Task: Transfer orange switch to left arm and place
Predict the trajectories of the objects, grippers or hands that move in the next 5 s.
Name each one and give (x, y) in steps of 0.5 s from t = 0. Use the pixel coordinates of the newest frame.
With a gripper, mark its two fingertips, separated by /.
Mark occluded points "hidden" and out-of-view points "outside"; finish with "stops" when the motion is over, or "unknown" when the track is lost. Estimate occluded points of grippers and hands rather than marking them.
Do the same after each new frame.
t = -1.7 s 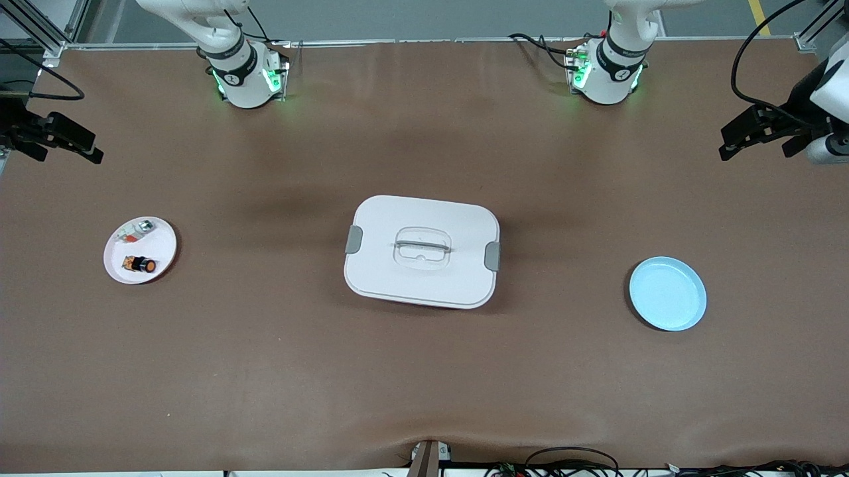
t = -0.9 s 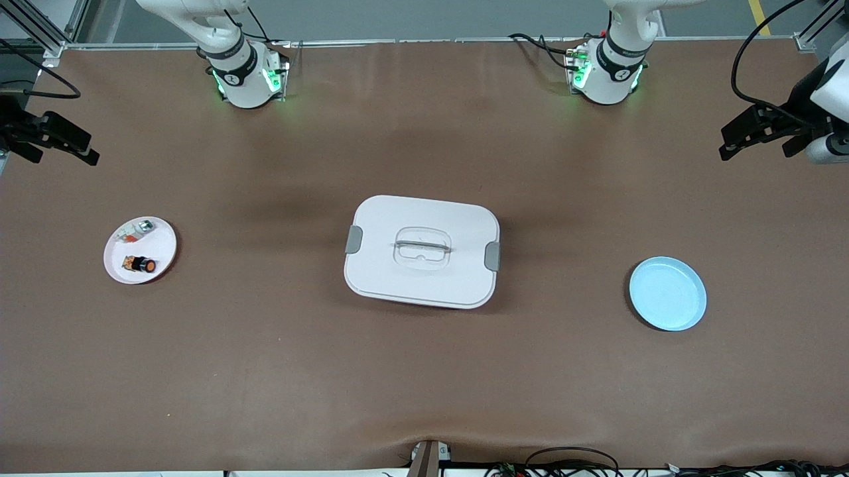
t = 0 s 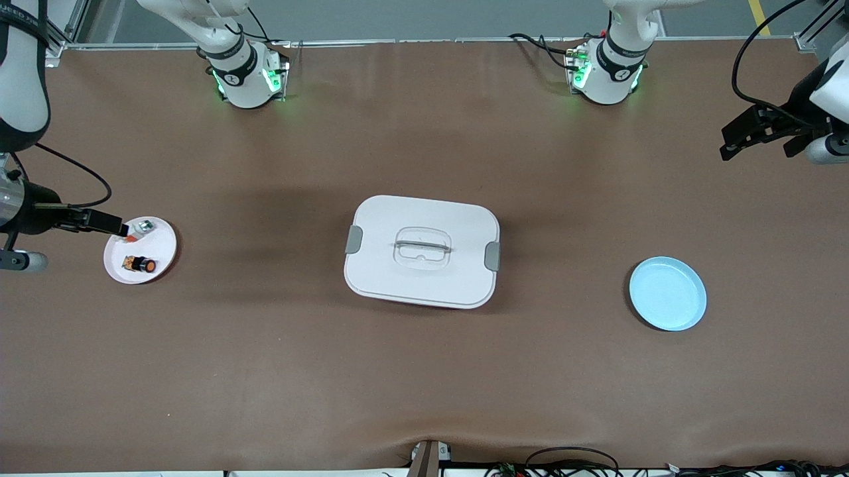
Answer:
robot's left gripper: (724, 156)/(783, 153) (723, 158)/(781, 155) (717, 168)/(773, 165) (713, 176)/(768, 174) (711, 177)/(767, 175) (708, 178)/(764, 176) stops
robot's right gripper: (80, 227)/(124, 231) (54, 238)/(98, 245) (68, 245)/(105, 253) (96, 251)/(129, 257) (108, 259)/(140, 262) (112, 265)/(144, 266) (109, 262)/(140, 264) (116, 260)/(145, 266) (118, 260)/(147, 265) (121, 258)/(150, 264) (129, 257)/(154, 262)

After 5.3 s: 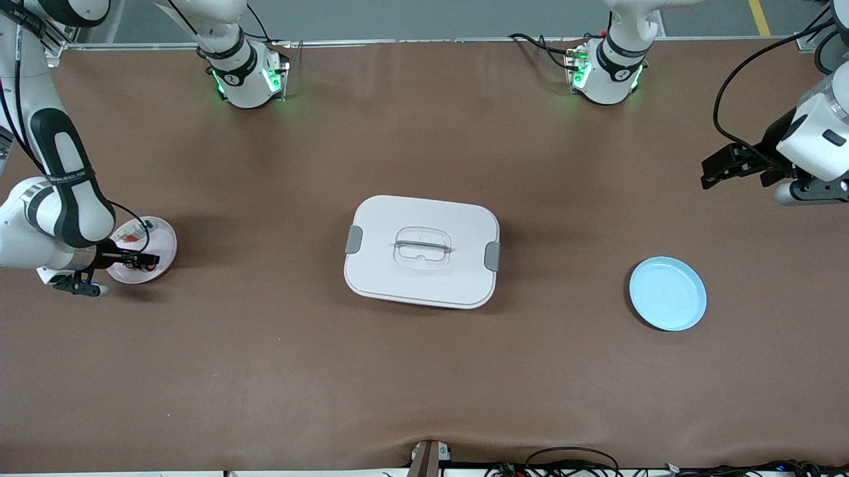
orange and black switch: (142, 262) (145, 257) (148, 251) (166, 240) (216, 223) (276, 213) (323, 209) (362, 203) (389, 203) (409, 211) (415, 216)
robot's left gripper: (705, 184)/(759, 182) (705, 185)/(759, 183) (671, 189)/(725, 192) (589, 192)/(636, 204) (527, 183)/(564, 202) (468, 178)/(499, 201) (427, 188)/(453, 207) (398, 197)/(423, 213) (396, 201)/(417, 216) (396, 205)/(415, 220) (398, 214)/(408, 221)
robot's right gripper: (133, 255)/(155, 259) (123, 253)/(145, 257) (128, 241)/(151, 250) (162, 222)/(182, 237) (216, 206)/(234, 227) (286, 204)/(302, 230) (333, 203)/(343, 233) (378, 196)/(384, 228) (404, 195)/(410, 228) (422, 204)/(427, 238) (426, 207)/(431, 241)

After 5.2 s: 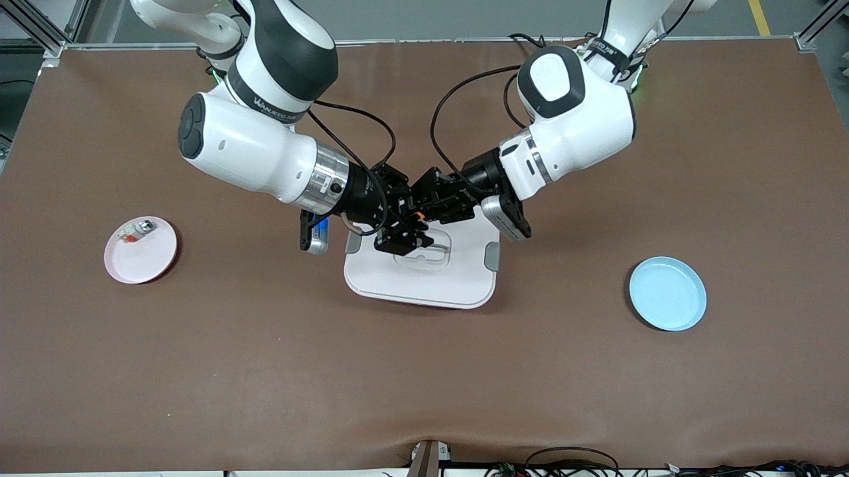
orange and black switch: (417, 217) (429, 243) (483, 280) (544, 291) (600, 285) (639, 284) (662, 287) (669, 290) stops
robot's left gripper: (398, 214)/(408, 221) (411, 226)/(421, 234) (463, 263)/(475, 271) (533, 280)/(546, 289) (595, 269)/(606, 280) (651, 275)/(658, 288) (671, 284)/(674, 296) (681, 285)/(683, 297) (677, 288)/(679, 300) (678, 282)/(682, 310) (706, 287)/(723, 324)
robot's right gripper: (426, 207)/(431, 241) (405, 212)/(408, 259) (339, 221)/(352, 265) (248, 230)/(270, 265) (180, 231)/(215, 254) (128, 229)/(175, 235) (121, 226)/(168, 231) (115, 228)/(163, 230) (100, 227)/(150, 229) (62, 200)/(114, 203) (56, 180)/(108, 184)

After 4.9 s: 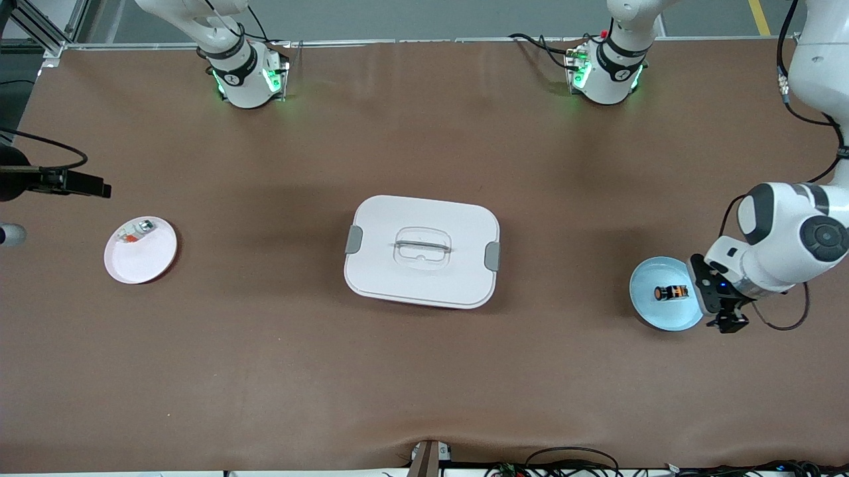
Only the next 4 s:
robot's left gripper: (699, 287)/(712, 324) (724, 275)/(755, 312) (746, 266)/(795, 294) (754, 252)/(811, 267) (756, 237)/(816, 248) (735, 197)/(795, 200) (726, 162)/(786, 160) (723, 148)/(782, 147) (721, 148)/(780, 147)

